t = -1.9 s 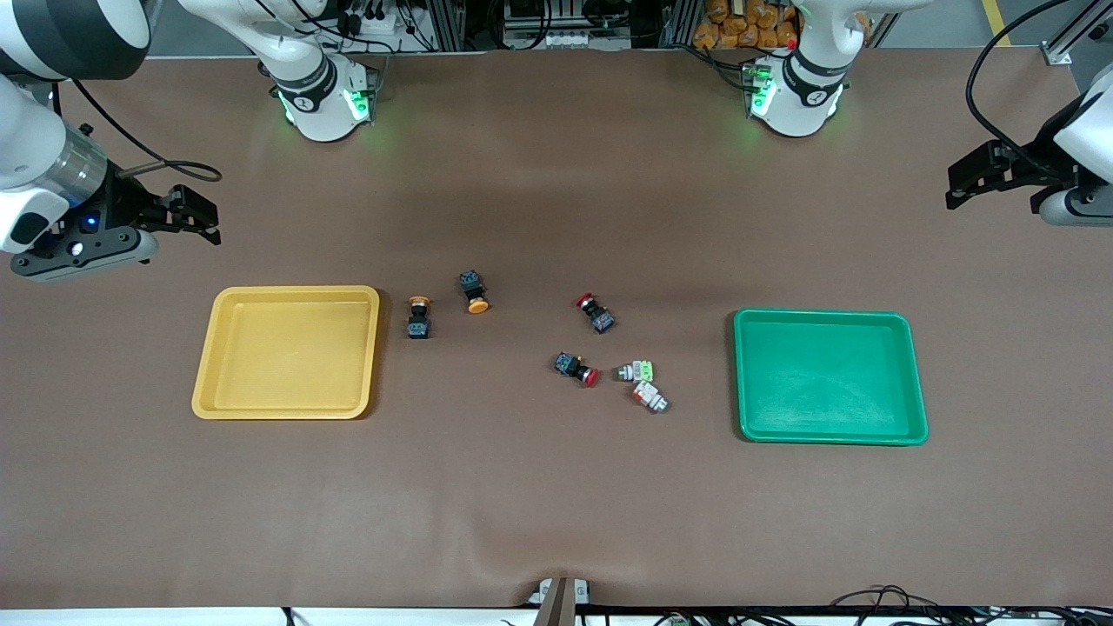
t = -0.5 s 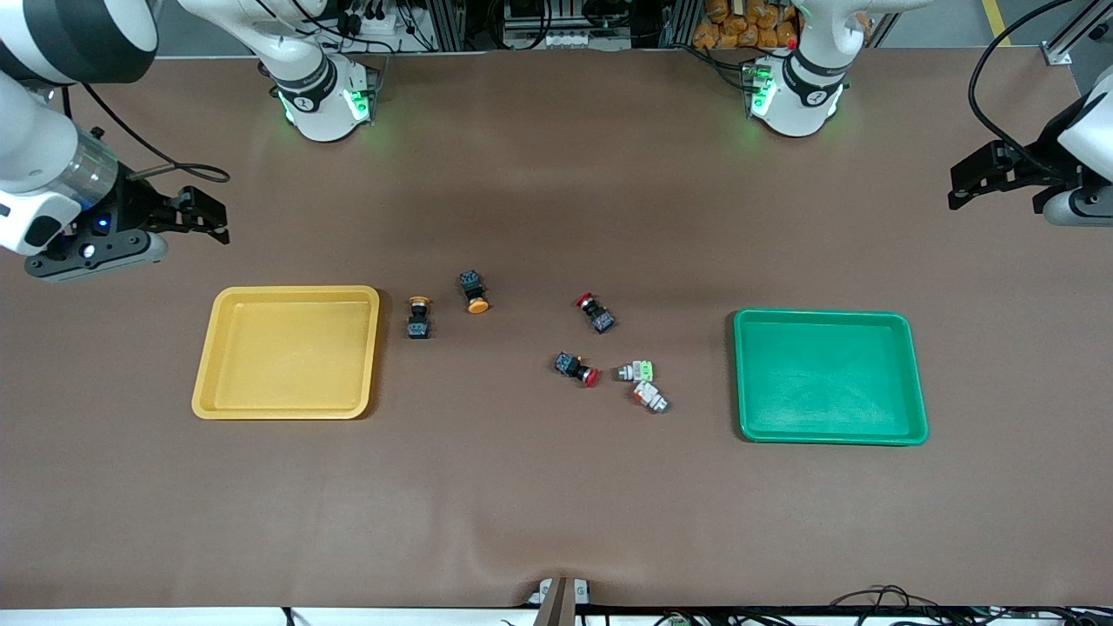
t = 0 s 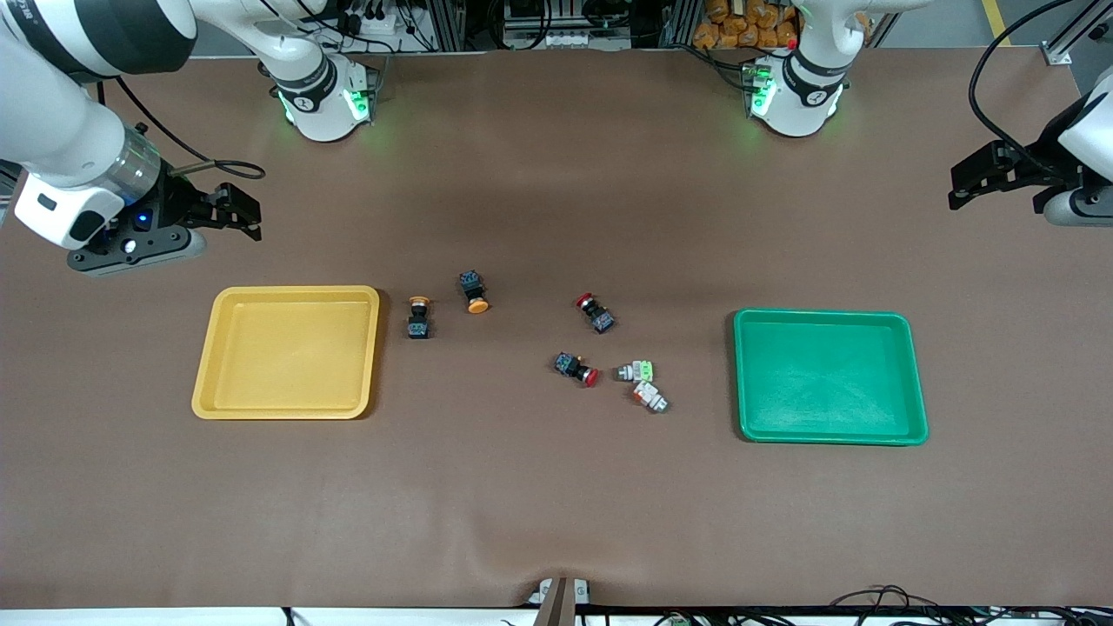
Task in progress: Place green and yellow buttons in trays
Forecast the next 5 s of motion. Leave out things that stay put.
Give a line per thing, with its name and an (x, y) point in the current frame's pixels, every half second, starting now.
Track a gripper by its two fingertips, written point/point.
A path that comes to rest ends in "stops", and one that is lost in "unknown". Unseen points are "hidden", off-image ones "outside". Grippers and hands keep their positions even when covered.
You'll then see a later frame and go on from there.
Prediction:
robot's left gripper: (961, 200)/(1041, 203) (961, 200)/(1041, 203) (957, 209)/(1035, 211) (950, 263)/(1019, 262) (868, 322)/(927, 305) (770, 351)/(820, 324) (699, 372)/(738, 338) (678, 396)/(699, 350) (664, 415)/(665, 367) (655, 426)/(666, 382) (640, 419)/(668, 383)
robot's right gripper: (193, 250)/(257, 234) (179, 253)/(242, 235) (141, 239)/(206, 221) (141, 237)/(206, 219) (261, 241)/(323, 228) (310, 284)/(364, 273) (366, 319)/(413, 307) (379, 333)/(424, 322) (394, 333)/(437, 321) (400, 324)/(442, 313) (405, 324)/(438, 315)

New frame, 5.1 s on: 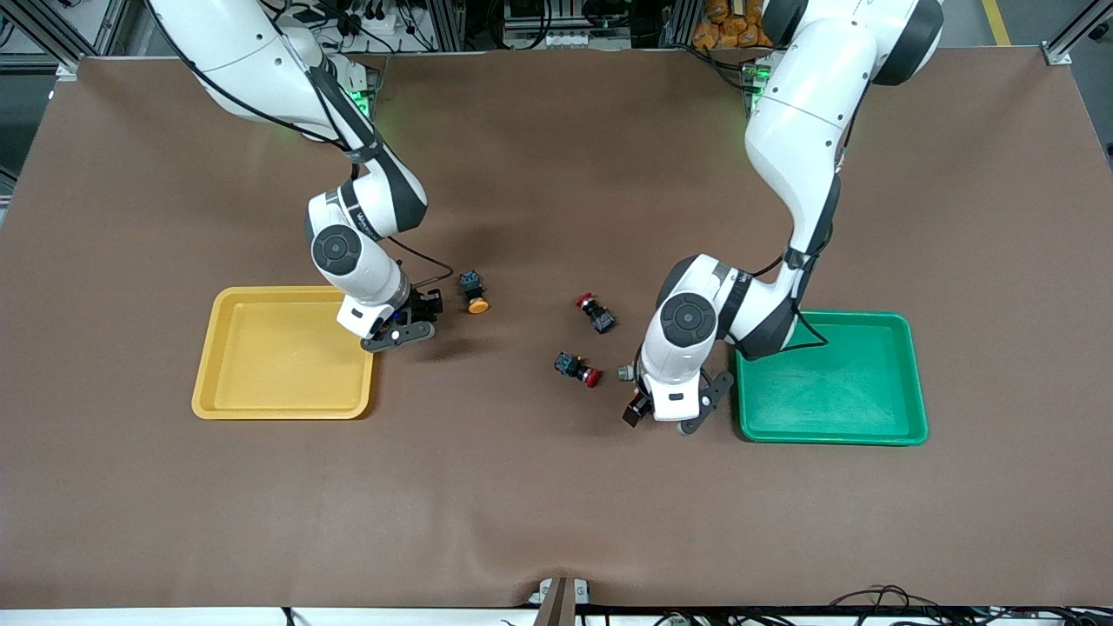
black button with small yellow cap: hidden hidden hidden (326, 317) (264, 326) (253, 341) (256, 348) stops
robot's left gripper: (639, 417)/(667, 382) (632, 406)/(653, 380) (638, 405)/(648, 392) (672, 408)/(681, 394) (740, 408)/(747, 390) (812, 383)/(822, 368) (830, 361)/(850, 347) (773, 373)/(817, 345) (694, 355)/(734, 324) (649, 384)/(674, 343) (642, 393)/(654, 349)
robot's right gripper: (408, 324)/(435, 317) (412, 323)/(430, 319) (394, 310)/(414, 306) (319, 326)/(338, 320) (255, 332)/(274, 324) (238, 353)/(257, 344) (244, 359)/(263, 351) (242, 366)/(270, 352) (228, 357)/(270, 335) (253, 340)/(297, 321) (356, 317)/(401, 305)

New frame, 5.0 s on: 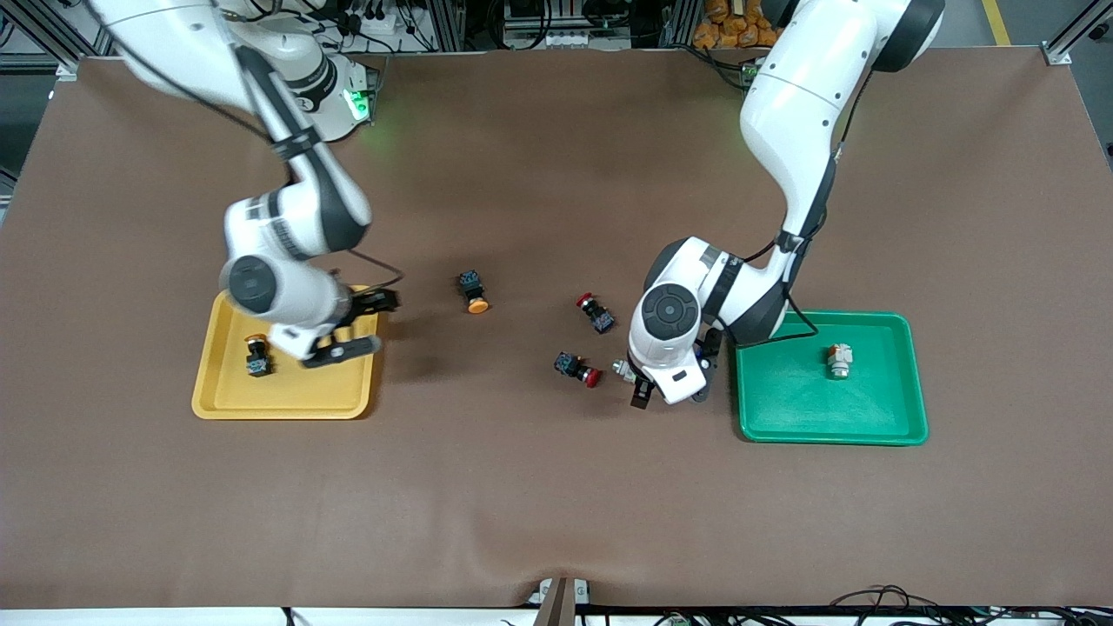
black button with large yellow cap: (473, 290) (473, 290) hidden hidden hidden hidden hidden hidden (370, 312) (309, 327) (306, 341)
green and white button: (631, 370) (631, 370) hidden hidden (734, 392) (805, 386) (803, 379) stops
robot's left gripper: (644, 394)/(655, 350) (634, 387)/(646, 344) (634, 379)/(640, 355) (657, 398)/(663, 379) (753, 418)/(763, 398) (803, 402)/(821, 387) (807, 382)/(828, 376) (795, 392)/(838, 379) (867, 365)/(925, 351) (903, 277)/(970, 273) (929, 213)/(1004, 217)
robot's right gripper: (347, 319)/(392, 307) (431, 290)/(476, 283) (457, 286)/(501, 280) (459, 290)/(501, 284) (454, 297)/(495, 290) (467, 298)/(486, 294) (465, 296)/(485, 293) (432, 290)/(453, 287) (336, 317)/(358, 309) (293, 328)/(314, 319) (303, 354)/(324, 345)

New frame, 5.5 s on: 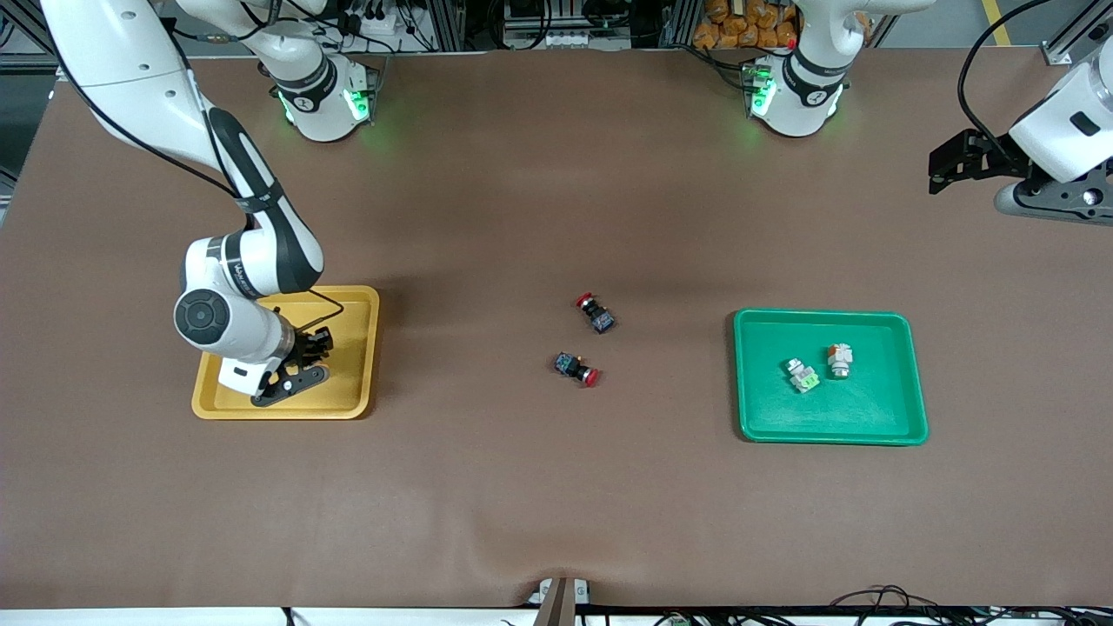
robot's left gripper: (940, 185)/(1019, 194) (948, 188)/(1027, 196) (960, 192)/(1039, 195) (955, 206)/(1033, 208) (965, 210)/(1042, 210) stops
robot's right gripper: (304, 363)/(324, 354) (305, 368)/(325, 359) (296, 372)/(331, 355) (251, 359)/(297, 337) (208, 302)/(274, 287) (201, 285)/(270, 271) (142, 276)/(214, 261) (110, 256)/(183, 243) (110, 276)/(179, 262) (106, 268)/(177, 253) (116, 246)/(186, 232)

